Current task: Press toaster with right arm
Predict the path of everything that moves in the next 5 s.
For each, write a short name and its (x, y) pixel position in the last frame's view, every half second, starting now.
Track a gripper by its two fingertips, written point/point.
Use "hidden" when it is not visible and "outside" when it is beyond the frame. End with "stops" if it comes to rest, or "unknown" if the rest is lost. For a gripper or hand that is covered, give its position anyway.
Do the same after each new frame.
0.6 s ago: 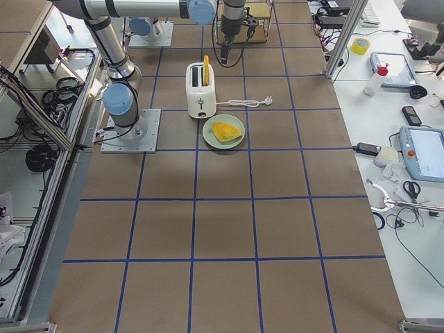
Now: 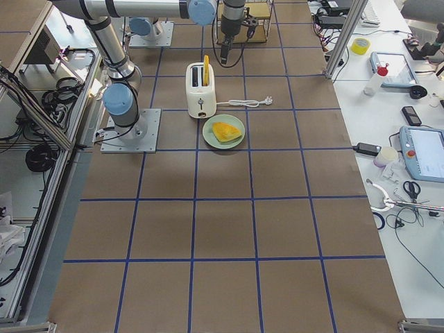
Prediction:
black robot gripper: (223, 63)/(225, 63) (223, 64)/(224, 64) (223, 64)/(224, 64) (223, 64)/(224, 64) (223, 65)/(225, 65) (225, 66)/(226, 66) (226, 69)/(227, 69) (225, 78)/(226, 78) (224, 88)/(225, 88) (218, 98)/(220, 98) (209, 103)/(211, 104)

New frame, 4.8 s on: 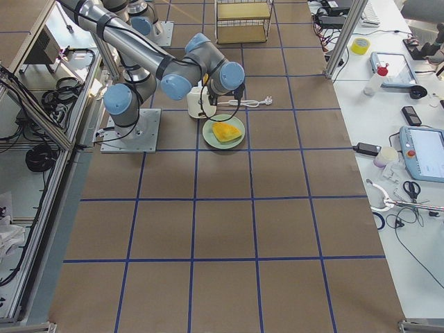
black robot gripper: (211, 103)/(213, 104) (207, 104)/(209, 104) (203, 104)/(205, 105) (201, 105)/(202, 106) (201, 107)/(202, 108) (200, 110)/(201, 110) (200, 109)/(202, 110) (201, 106)/(203, 107) (208, 106)/(209, 107) (214, 106)/(216, 107) (218, 99)/(220, 99)

